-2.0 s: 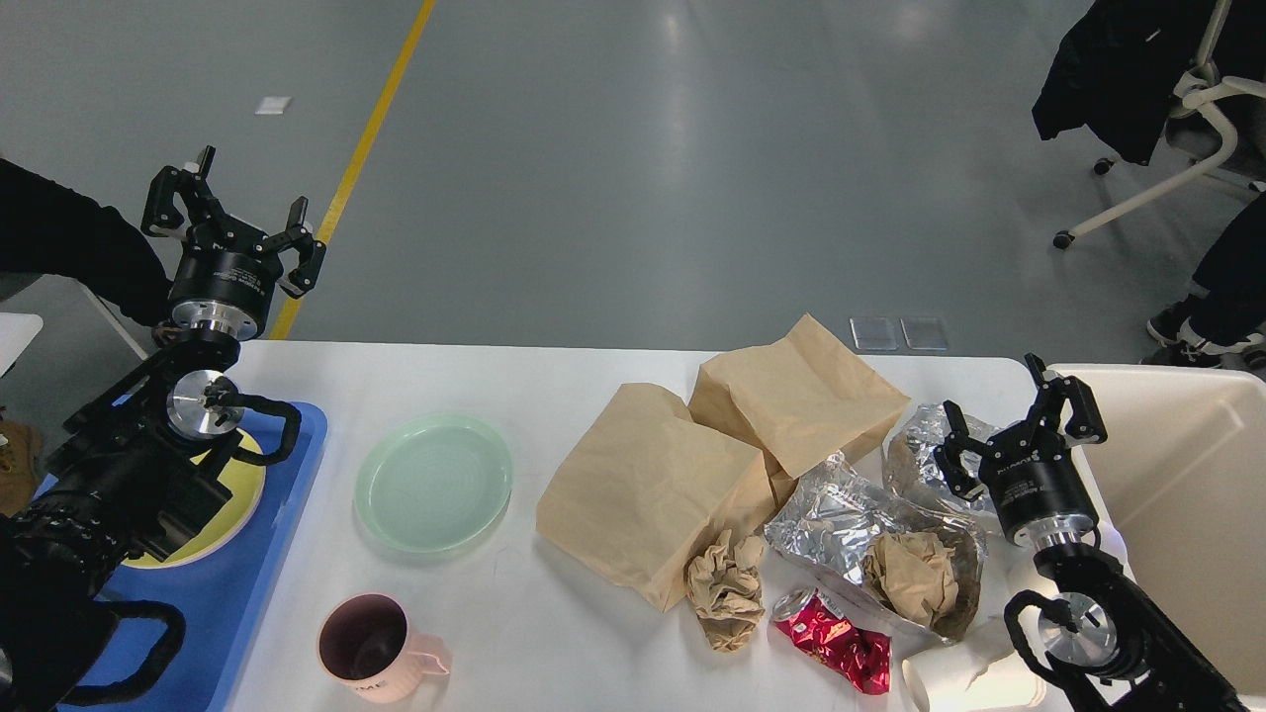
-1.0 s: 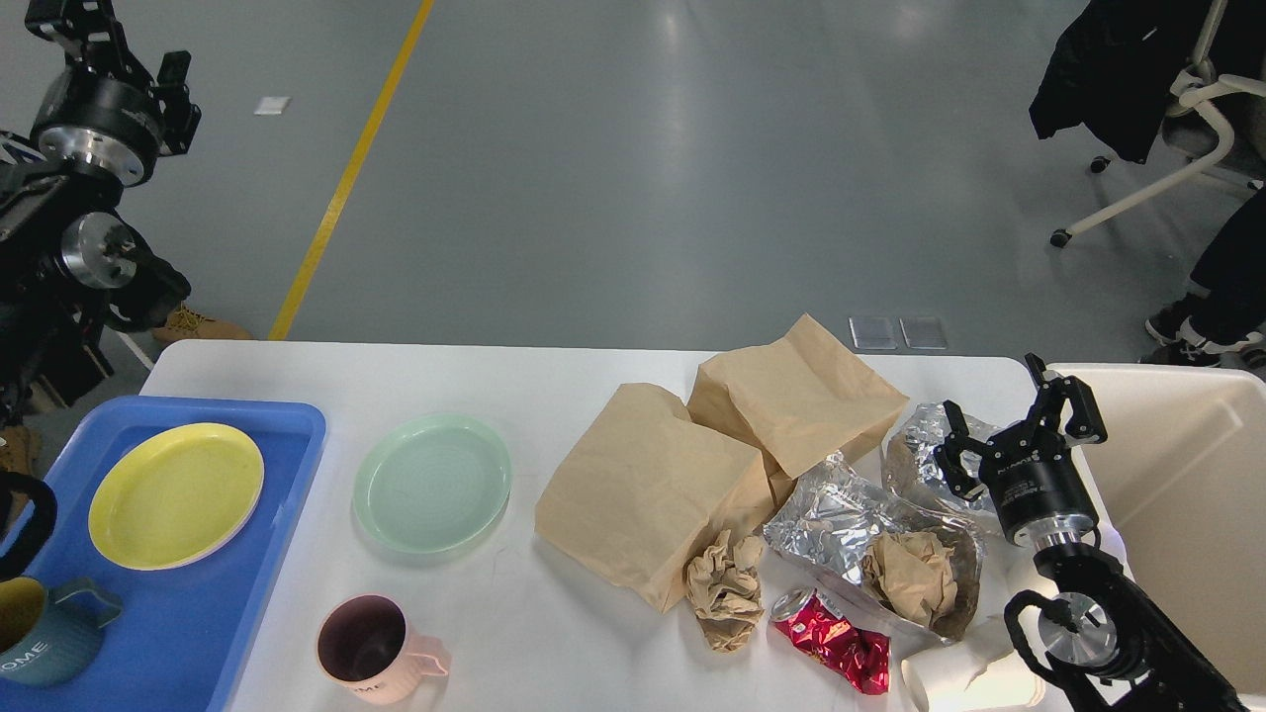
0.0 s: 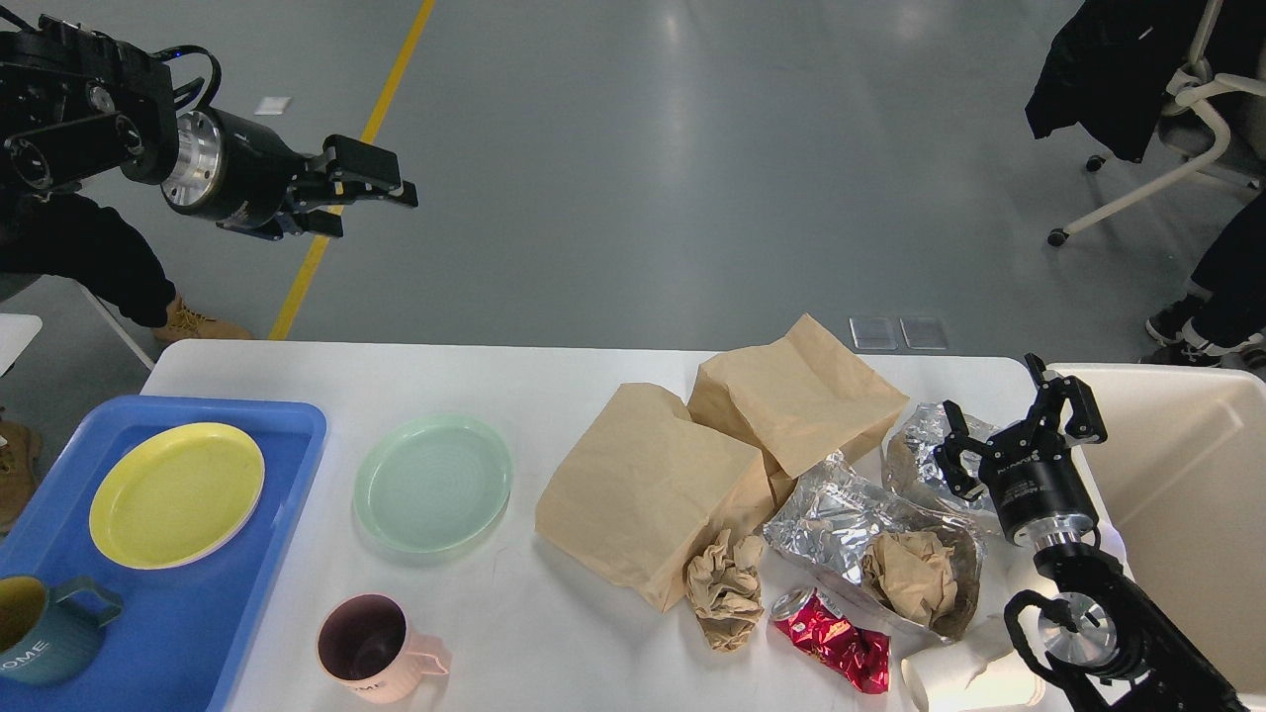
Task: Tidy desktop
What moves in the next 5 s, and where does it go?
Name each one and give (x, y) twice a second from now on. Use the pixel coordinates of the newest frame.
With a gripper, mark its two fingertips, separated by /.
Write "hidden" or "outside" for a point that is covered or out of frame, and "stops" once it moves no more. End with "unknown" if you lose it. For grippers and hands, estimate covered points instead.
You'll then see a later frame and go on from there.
robot's left gripper: (409, 202)/(339, 228) (355, 289)/(262, 303) (377, 308)/(282, 305) (393, 347)/(298, 343) (355, 500)/(259, 490) (348, 629)/(255, 617) (345, 599)/(257, 587) (362, 619)/(275, 608) (385, 635)/(302, 621) (378, 636)/(326, 628) (324, 657)/(324, 657)

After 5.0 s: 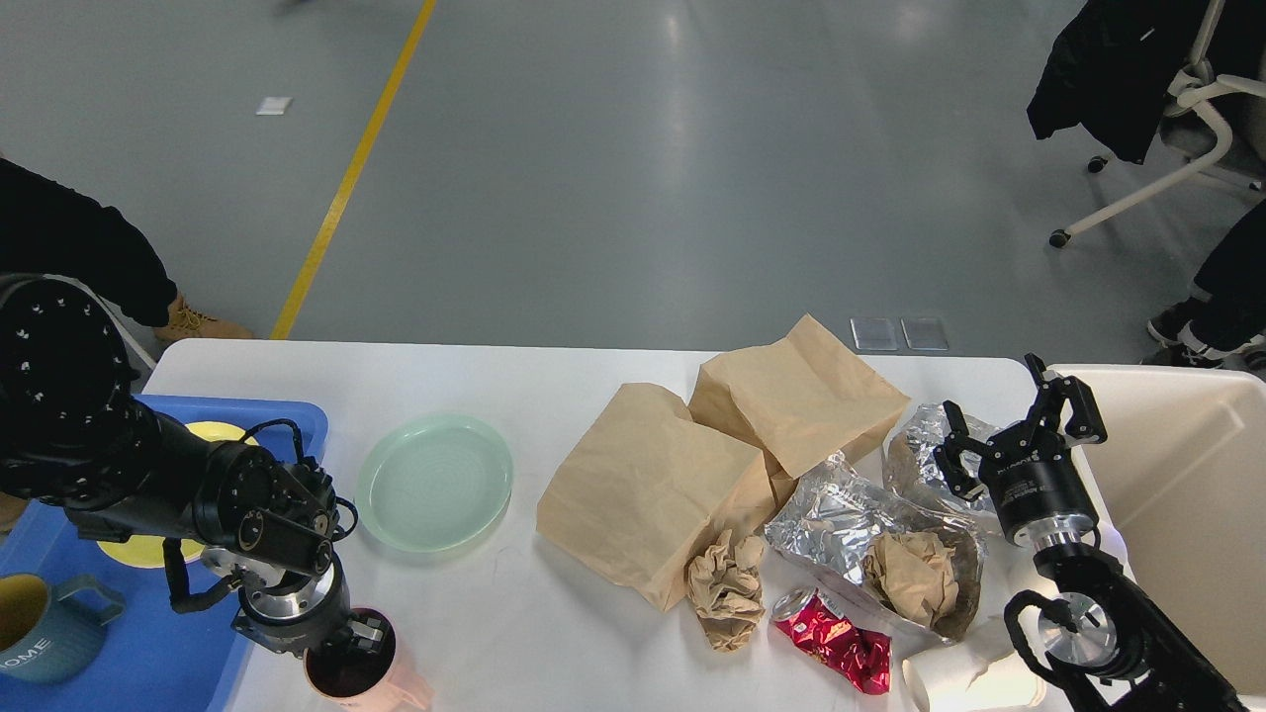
pink mug: (364, 663) (347, 657) (329, 607) (256, 524) (176, 524) (122, 581) (134, 601) (164, 608) (176, 611) (162, 619) (162, 617)
robot's left gripper: (325, 657)/(325, 657) (306, 656)/(306, 656) (298, 617)/(298, 617) (211, 509)/(211, 509) (124, 540)/(124, 540) (67, 598)/(67, 598) (78, 617)/(78, 617) (111, 629)/(111, 629) (150, 618)/(104, 628) (166, 598)/(77, 620) (129, 502)/(32, 527)

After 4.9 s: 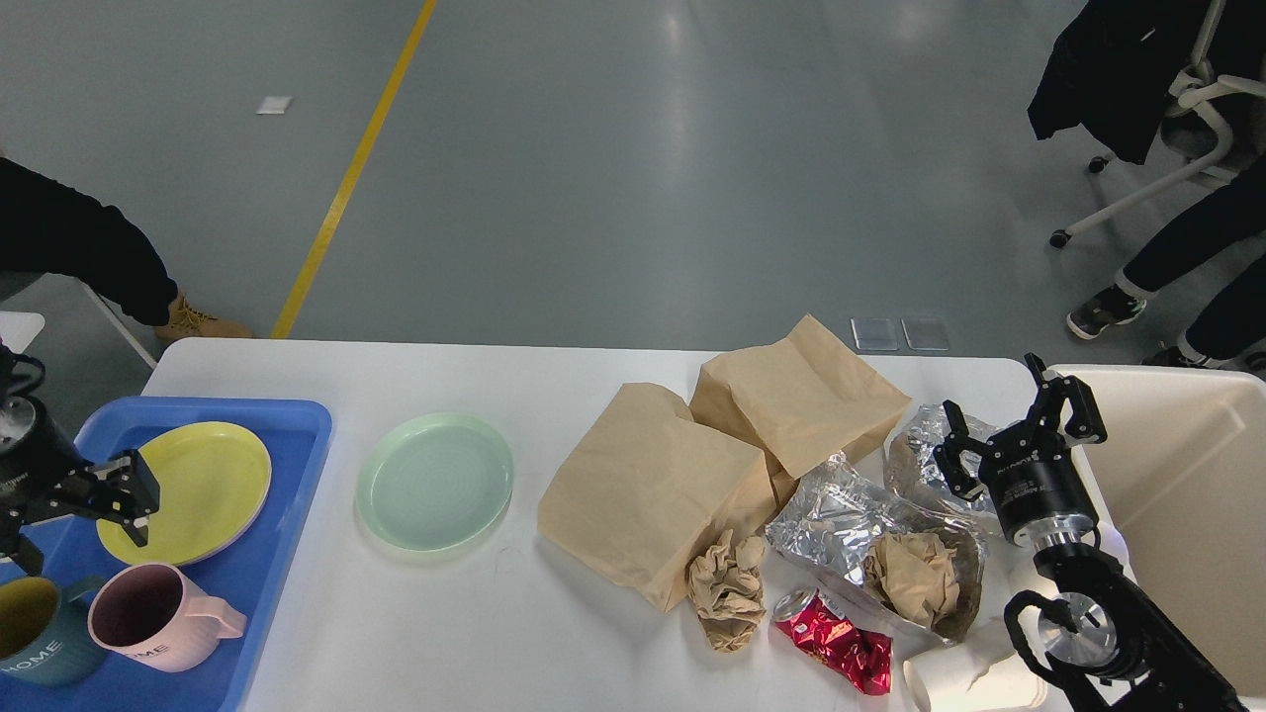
robot's left gripper: (135, 535)/(39, 560) (201, 288)/(107, 304) (290, 377)/(198, 381) (303, 387)/(212, 389) (363, 420)/(283, 439) (371, 446)/(297, 472) (377, 469)/(310, 502) (380, 487)/(317, 527) (372, 492)/(313, 528) (374, 505)/(330, 531) (366, 518)/(332, 536)

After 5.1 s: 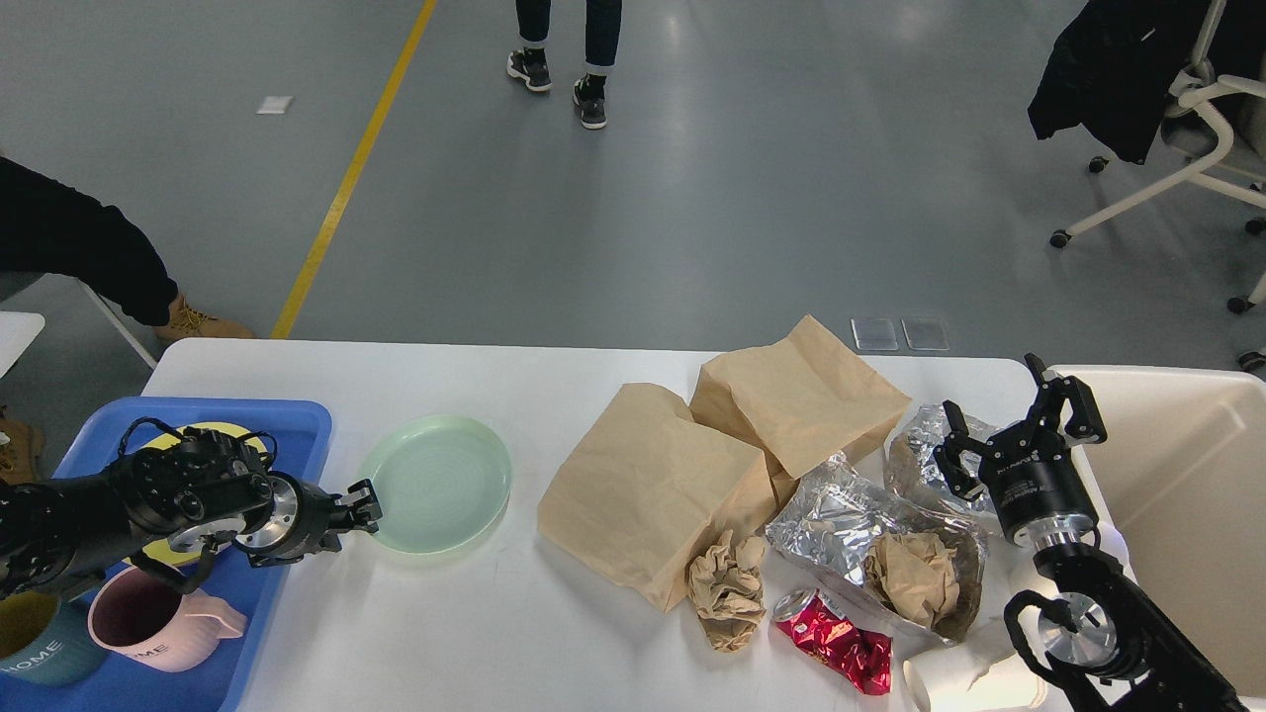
pale green plate: (435, 487) (419, 504) (435, 539) (433, 488) (344, 420) (234, 377) (146, 429) (155, 458) (158, 469) (173, 476) (182, 490)
robot's left gripper: (364, 521)/(336, 536) (353, 548)/(352, 548) (355, 560)/(355, 560) (352, 502)/(352, 502) (251, 387)/(251, 387) (150, 385)/(150, 385) (38, 465)/(38, 465) (50, 498)/(50, 498) (54, 500)/(54, 500) (100, 486)/(55, 509) (108, 448)/(24, 492)

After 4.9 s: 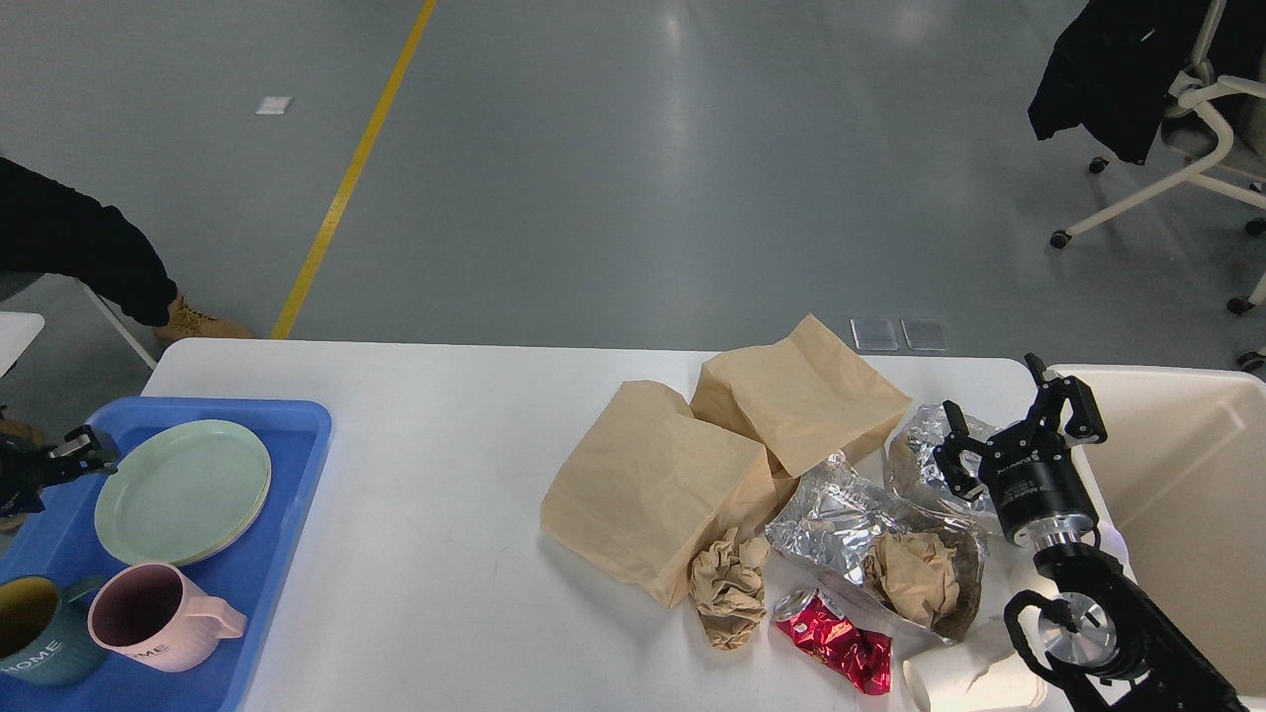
robot's left gripper: (103, 456)/(23, 497) (7, 403)/outside (64, 226)/(17, 296) (196, 36)/(223, 129) (256, 121)/(304, 198) (266, 190)/(315, 260) (274, 222)/(325, 288) (222, 197)/(285, 261) (187, 201)/(261, 258) (218, 242)/(299, 283) (233, 277)/(312, 316)

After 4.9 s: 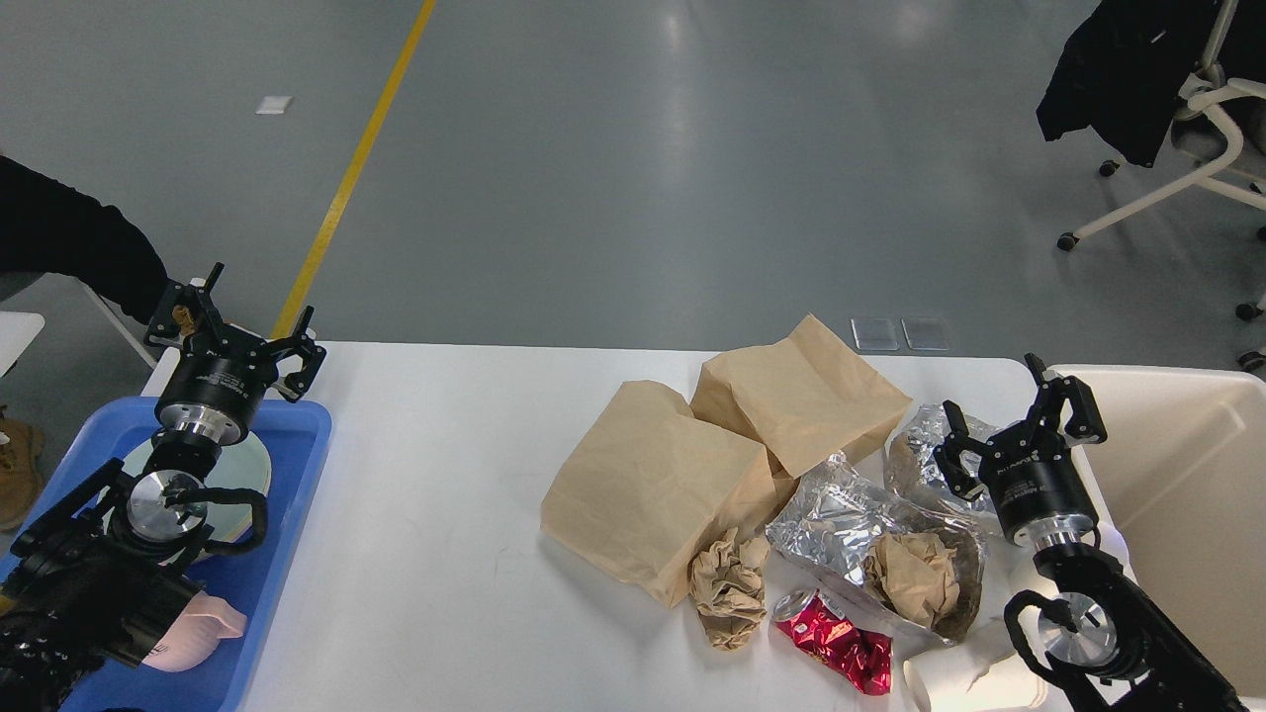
robot's right gripper: (1026, 345)/(953, 389) (1026, 345)/(953, 389) (1026, 345)/(953, 389) (1026, 345)/(953, 389) (1026, 345)/(953, 389) (1026, 345)/(953, 389) (1026, 345)/(953, 389) (1031, 326)/(956, 370) (1050, 307)/(973, 352) (1054, 297)/(975, 342) (1052, 297)/(973, 342)

